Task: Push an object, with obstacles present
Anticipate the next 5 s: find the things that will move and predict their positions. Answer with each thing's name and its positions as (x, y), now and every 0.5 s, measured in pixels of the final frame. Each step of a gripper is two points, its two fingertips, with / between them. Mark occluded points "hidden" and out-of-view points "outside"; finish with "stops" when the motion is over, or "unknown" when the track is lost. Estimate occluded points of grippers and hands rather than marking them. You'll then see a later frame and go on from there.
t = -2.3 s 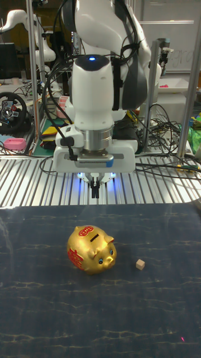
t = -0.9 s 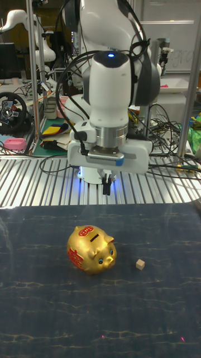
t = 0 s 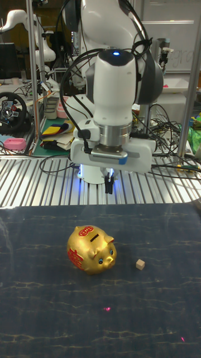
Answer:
robot gripper: (107, 193)/(111, 193) (108, 193)/(111, 193) (108, 193)/(112, 193) (120, 196)/(124, 196) (133, 199)/(136, 199) (138, 207)/(142, 207) (142, 215)/(146, 216) (144, 222)/(148, 223) (145, 228)/(148, 228) (145, 232)/(148, 232) (145, 236)/(148, 237)

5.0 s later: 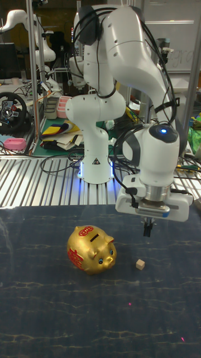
robot gripper: (145, 236)/(148, 237) (145, 235)/(148, 236) (145, 236)/(149, 237) (145, 240)/(149, 240) (145, 243)/(149, 244) (144, 248)/(148, 249) (142, 253)/(146, 254) (141, 255)/(145, 256) (140, 257)/(144, 258) (140, 259)/(143, 259) (141, 262)/(144, 262)

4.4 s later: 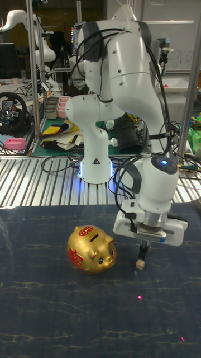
small wooden cube: (140, 265) (140, 266) (140, 268) (139, 270) (139, 270) (138, 271) (138, 271) (138, 271) (138, 273) (137, 279) (136, 283)
robot gripper: (140, 258)/(143, 259) (141, 261)/(144, 262) (142, 264)/(145, 265) (143, 266)/(146, 267) (142, 265)/(146, 266) (141, 265)/(145, 266) (140, 264)/(143, 265) (138, 264)/(142, 265) (136, 266)/(140, 267) (134, 273)/(138, 274) (134, 277)/(138, 278)

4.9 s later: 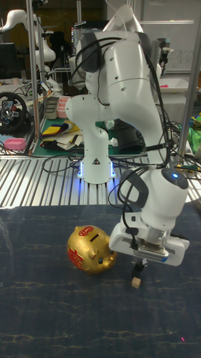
small wooden cube: (136, 282) (136, 283) (136, 283) (136, 283) (135, 283) (135, 283) (134, 283) (130, 283) (128, 283) stops
robot gripper: (133, 277)/(137, 278) (139, 277)/(142, 278) (144, 277)/(148, 278) (144, 278)/(148, 279) (142, 280)/(146, 281) (141, 282)/(145, 283) (139, 284)/(143, 285) (135, 285)/(139, 286) (134, 285)/(138, 286) stops

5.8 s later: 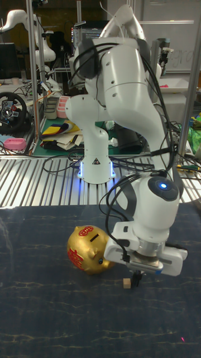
small wooden cube: (127, 283) (126, 283) (126, 283) (125, 283) (123, 284) (117, 289) (112, 293) (108, 296) (105, 299) (103, 302) (101, 304)
robot gripper: (133, 285)/(137, 286) (132, 283)/(136, 284) (131, 281)/(135, 282) (130, 281)/(133, 282) (127, 282)/(130, 283) (120, 285)/(124, 287) (114, 289)/(117, 290) (109, 292)/(113, 293) (107, 294)/(111, 296) (105, 296)/(109, 298) (107, 300)/(111, 301)

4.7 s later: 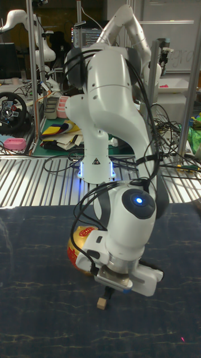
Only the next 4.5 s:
small wooden cube: (101, 304) (101, 304) (101, 304) (101, 304) (97, 303) (91, 301) (84, 300) (77, 299) (70, 297) (64, 296)
robot gripper: (105, 297)/(108, 299) (109, 301)/(112, 303) (110, 305)/(114, 307) (108, 309)/(112, 311) (102, 310)/(106, 311) (96, 307)/(100, 308) (89, 305)/(93, 306) (82, 302)/(86, 303) (75, 300)/(79, 301) (70, 298)/(74, 299)

